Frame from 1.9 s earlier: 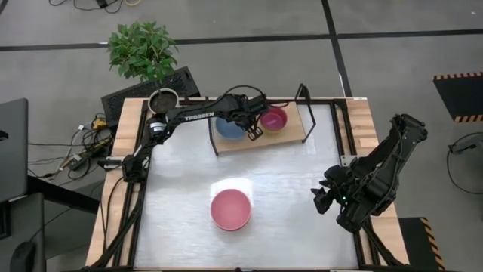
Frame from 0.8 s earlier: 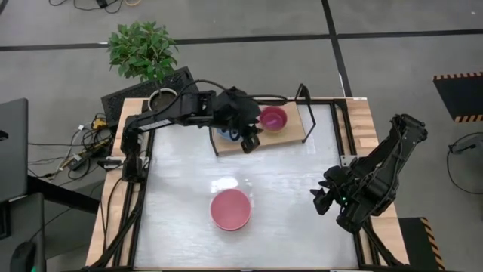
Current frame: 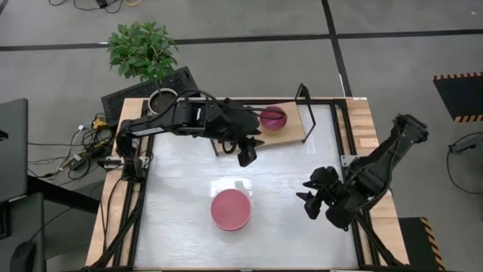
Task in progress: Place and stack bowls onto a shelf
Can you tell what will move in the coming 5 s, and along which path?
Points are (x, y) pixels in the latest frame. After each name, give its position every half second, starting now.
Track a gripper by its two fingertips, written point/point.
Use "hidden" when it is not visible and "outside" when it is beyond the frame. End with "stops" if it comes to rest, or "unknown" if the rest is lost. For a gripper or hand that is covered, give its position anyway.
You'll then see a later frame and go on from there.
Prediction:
robot's left gripper: (261, 134)/(263, 142) (266, 136)/(267, 145) (271, 125)/(273, 135) (254, 129)/(256, 138) (199, 141)/(204, 148) (212, 158)/(214, 162) (218, 175)/(221, 182) (216, 184)/(220, 190) (216, 186)/(221, 194) (216, 186)/(221, 194) (219, 190)/(224, 198)
robot's right gripper: (296, 193)/(303, 184) (319, 152)/(321, 140) (350, 120)/(349, 110) (351, 124)/(349, 115) (354, 124)/(351, 114) (362, 119)/(356, 109) (359, 117)/(355, 109) stops

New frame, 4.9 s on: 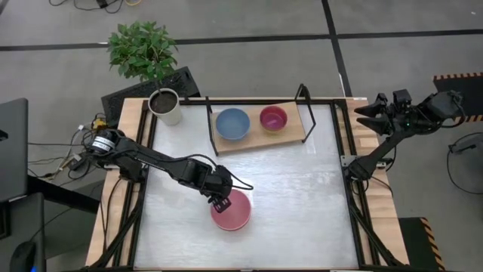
pink bowl: (231, 209) (229, 213) (234, 210) (236, 206) (235, 203) (236, 207) (236, 205) (237, 203) (239, 201) (242, 195) (244, 175)
dark green bowl: hidden hidden (239, 211) (238, 209) (236, 207) (235, 209) hidden hidden hidden hidden (241, 198)
red-orange bowl: hidden (229, 217) (235, 215) (238, 213) (237, 213) (235, 211) hidden hidden hidden hidden hidden
robot's left gripper: (219, 189)/(224, 197) (220, 195)/(222, 199) (225, 197)/(226, 197) (230, 187)/(230, 187) (227, 189)/(227, 189) (229, 187)/(229, 188) (230, 182)/(233, 187) (230, 180)/(234, 186) (231, 178)/(233, 181) (233, 180)/(233, 180) (240, 155)/(240, 155)

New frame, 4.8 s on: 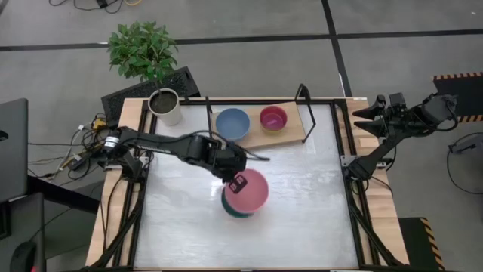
pink bowl: (246, 190) (240, 153) (235, 116) (231, 114) (231, 116) (231, 117) stops
robot's left gripper: (236, 174)/(236, 174) (235, 123)/(235, 123) (227, 99)/(227, 99) (228, 98)/(228, 98) (229, 101)/(229, 101) (229, 100)/(230, 104) (234, 89)/(235, 92) (232, 104)/(232, 104) (232, 99)/(232, 99) (231, 101)/(231, 101) (231, 108)/(231, 108)
robot's right gripper: (354, 123)/(352, 114) (354, 123)/(352, 114) (353, 121)/(352, 112) (353, 115)/(353, 107) stops

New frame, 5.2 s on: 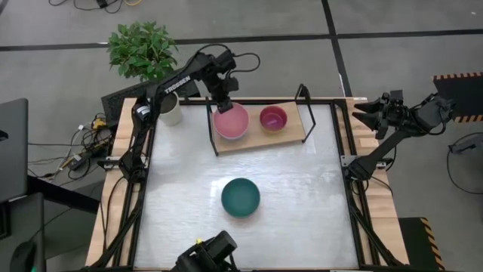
robot's left gripper: (229, 110)/(229, 110) (231, 106)/(231, 106) (227, 105)/(227, 105) (229, 103)/(229, 103) (238, 126)/(238, 126) (241, 171)/(242, 179) (249, 177)/(249, 187) (254, 178)/(253, 187) (259, 173)/(257, 182) (256, 176)/(253, 185) (255, 177)/(251, 185)
robot's right gripper: (352, 113)/(354, 106) (352, 113)/(354, 106) (352, 113)/(354, 105) (353, 112)/(354, 105) (352, 112)/(354, 105) (351, 118)/(353, 110) (351, 119)/(352, 111) (351, 121)/(352, 113) stops

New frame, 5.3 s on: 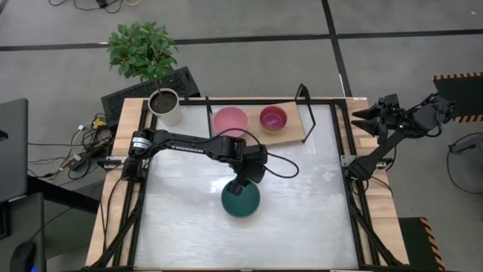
dark green bowl: (241, 198) (241, 198) (246, 198) (251, 191) (255, 173) (250, 145) (237, 119) (231, 114) (230, 118) stops
robot's left gripper: (254, 179)/(251, 184) (254, 181)/(252, 186) (254, 183)/(254, 183) (254, 178)/(254, 178) (258, 164)/(258, 164) (247, 125)/(247, 125) (234, 99)/(234, 99) (227, 100)/(227, 100) (230, 102)/(230, 104) (232, 96)/(234, 103) (232, 93)/(233, 97)

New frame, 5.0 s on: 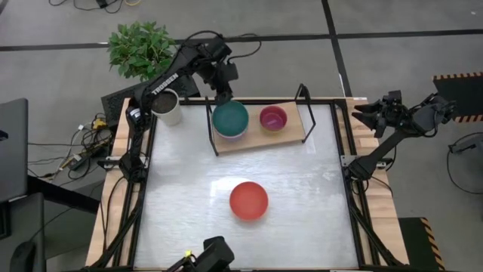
robot's left gripper: (232, 93)/(233, 97) (232, 99)/(232, 99) (235, 92)/(235, 92) (232, 101)/(232, 101) (235, 102)/(235, 102) (220, 109)/(220, 109) (216, 107)/(216, 107) (217, 106)/(217, 106) (221, 109)/(221, 109) (243, 155)/(243, 159) (244, 190)/(244, 198)

